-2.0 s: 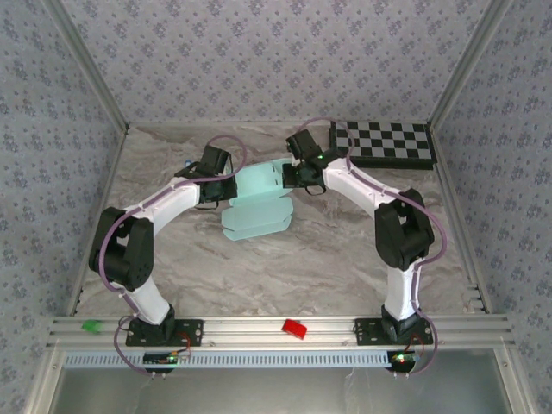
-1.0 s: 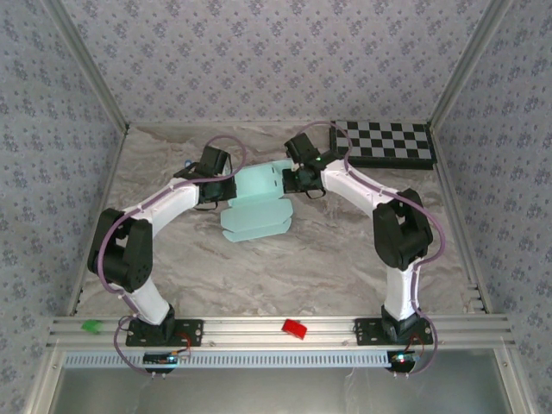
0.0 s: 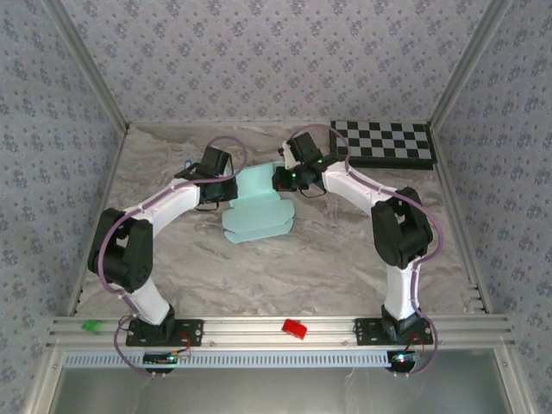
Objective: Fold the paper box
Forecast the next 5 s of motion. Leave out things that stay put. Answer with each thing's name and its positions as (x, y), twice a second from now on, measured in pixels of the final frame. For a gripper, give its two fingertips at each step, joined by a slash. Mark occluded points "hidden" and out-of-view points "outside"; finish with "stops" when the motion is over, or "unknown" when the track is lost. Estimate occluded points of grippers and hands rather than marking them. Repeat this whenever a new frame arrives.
robot's left gripper: (228, 192)/(229, 191) (228, 192)/(229, 191) (228, 189)/(230, 189) (229, 186)/(230, 186) (230, 186)/(231, 186) (231, 186)/(232, 185) (231, 184)/(233, 184) (229, 184)/(231, 184) (231, 182)/(233, 182) stops
robot's right gripper: (275, 185)/(275, 185) (275, 185)/(275, 185) (287, 175)/(291, 175) (299, 171)/(311, 169) (299, 175)/(307, 173) (298, 176)/(300, 176) (287, 179)/(289, 178) (280, 178)/(282, 177) (273, 180)/(282, 177) (271, 179)/(284, 175) (284, 170)/(300, 165)

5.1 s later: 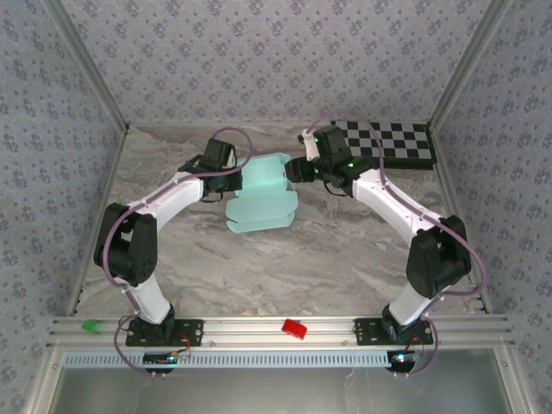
robot's right gripper: (290, 169)/(306, 165) (305, 168)/(320, 166) (293, 176)/(306, 173) (284, 179)/(297, 175) (279, 182)/(291, 178) (278, 182)/(289, 178) (279, 178)/(289, 174) (285, 175)/(293, 171) (287, 173)/(292, 171) stops

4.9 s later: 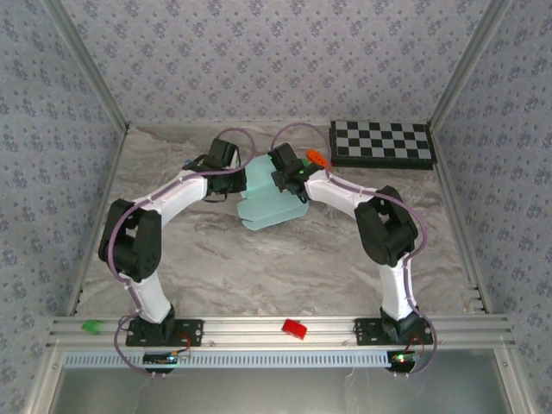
robot's right gripper: (289, 173)/(291, 172) (286, 177)/(290, 176) (283, 182)/(294, 178) (281, 176)/(297, 172) (283, 164)/(294, 161) (284, 162)/(290, 161) (284, 162)/(290, 160) (275, 167)/(291, 162) (277, 169)/(292, 164) (279, 179)/(295, 174) (274, 183)/(291, 177)

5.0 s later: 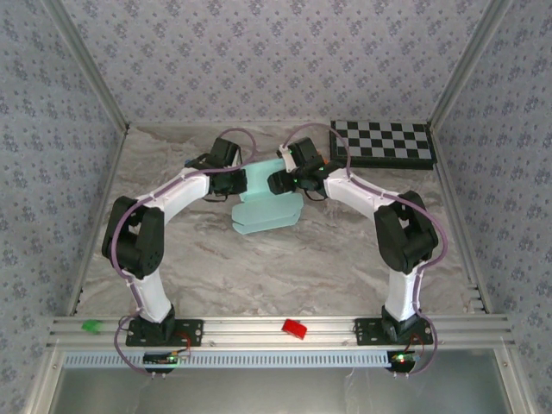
robot's right gripper: (274, 183)/(291, 177) (270, 181)/(291, 174) (285, 176)/(306, 170) (288, 183)/(304, 179) (282, 181)/(297, 177) (282, 180)/(296, 175) (286, 180)/(296, 177) (289, 179)/(294, 176) (291, 175)/(294, 174) stops

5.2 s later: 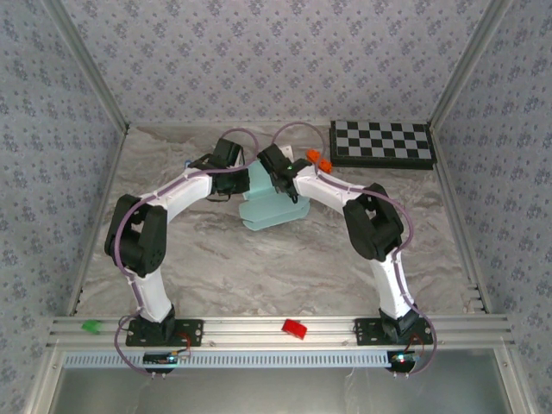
robot's left gripper: (241, 185)/(243, 185) (241, 185)/(242, 184) (239, 187)/(241, 186) (238, 186)/(240, 186) (239, 188)/(240, 188) (239, 198)/(241, 197) (242, 212)/(243, 211) (245, 216)/(246, 215) stops
robot's right gripper: (293, 177)/(295, 176) (291, 177)/(297, 175) (288, 179)/(301, 175) (282, 179)/(299, 175) (284, 171)/(302, 167) (319, 153)/(340, 153) (321, 165)/(342, 167) (297, 179)/(314, 185) (292, 186)/(305, 192) (294, 189)/(299, 191) (297, 189)/(297, 189)

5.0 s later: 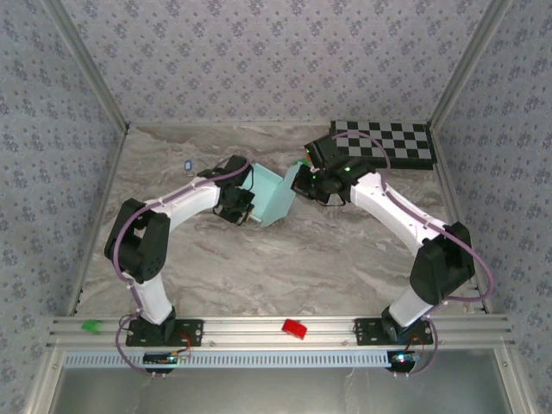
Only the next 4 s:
mint green paper box: (271, 194) (274, 197) (278, 194) (279, 203) (279, 217) (279, 220) (279, 218) (279, 215) (279, 213)
robot's left gripper: (247, 216)/(248, 214) (242, 223)/(258, 200) (227, 209)/(249, 187) (199, 200)/(227, 188) (197, 200)/(226, 192) (197, 206)/(225, 199) stops
robot's right gripper: (297, 189)/(297, 189) (304, 190)/(304, 190) (303, 180)/(303, 180) (298, 175)/(298, 175) (285, 192)/(285, 192) (279, 195)/(279, 195) (278, 191)/(278, 190) (276, 191)/(276, 180) (276, 171)/(283, 152)

